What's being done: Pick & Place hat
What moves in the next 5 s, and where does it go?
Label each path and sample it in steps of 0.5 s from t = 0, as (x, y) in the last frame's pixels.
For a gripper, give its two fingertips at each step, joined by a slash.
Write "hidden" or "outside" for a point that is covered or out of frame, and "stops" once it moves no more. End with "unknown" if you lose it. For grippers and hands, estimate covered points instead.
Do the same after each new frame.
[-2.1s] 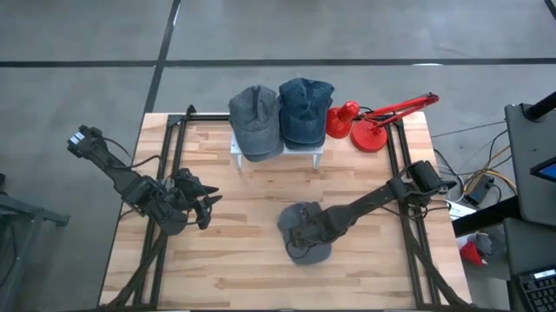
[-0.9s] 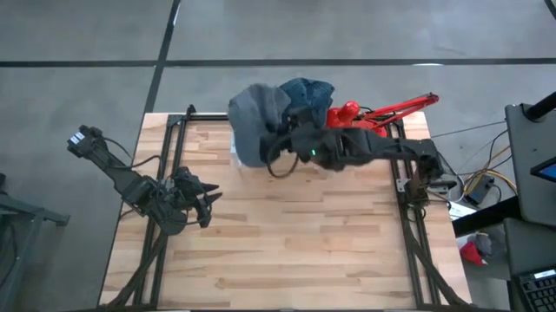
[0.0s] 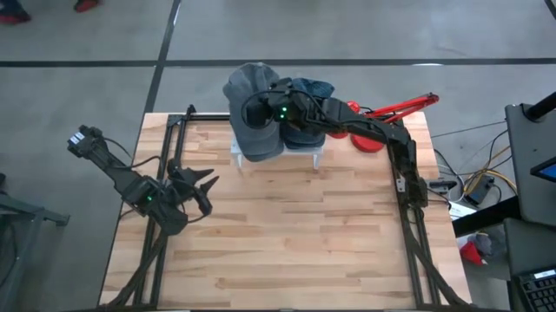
robot's left gripper: (214, 170)/(219, 176) (212, 167)/(218, 173) (213, 167)/(218, 173) (213, 167)/(218, 173) (213, 167)/(218, 173) (208, 160)/(214, 167) (188, 133)/(195, 137) (185, 123)/(193, 125) (185, 120)/(193, 121) stops
robot's right gripper: (261, 99)/(261, 99) (258, 105)/(258, 105) (260, 105)/(260, 105) (260, 107)/(260, 106) (257, 107)/(262, 106) (253, 103)/(260, 102) (271, 113)/(274, 111) (280, 132)/(281, 131) (278, 134)/(280, 134) (271, 142)/(272, 141) (266, 143)/(267, 142)

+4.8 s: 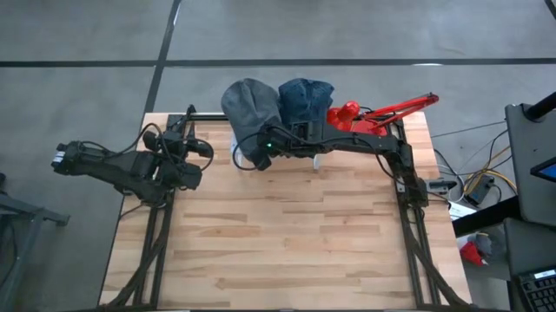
robot's left gripper: (184, 119)/(192, 120) (184, 119)/(192, 120) (184, 119)/(192, 120) (203, 138)/(209, 142) (211, 161)/(215, 167) (208, 166)/(212, 171) (195, 156)/(196, 158) (195, 156)/(196, 158) (203, 173)/(203, 176) (202, 183)/(202, 186) (210, 194)/(210, 197)
robot's right gripper: (266, 142)/(267, 141) (264, 145)/(265, 144) (258, 147)/(259, 146) (305, 149)/(306, 148) (310, 168)/(311, 167) (328, 173)/(328, 172) (352, 170)/(352, 169) (348, 179)/(348, 178) (356, 181)/(356, 180) (365, 179)/(364, 178) (363, 185)/(362, 184)

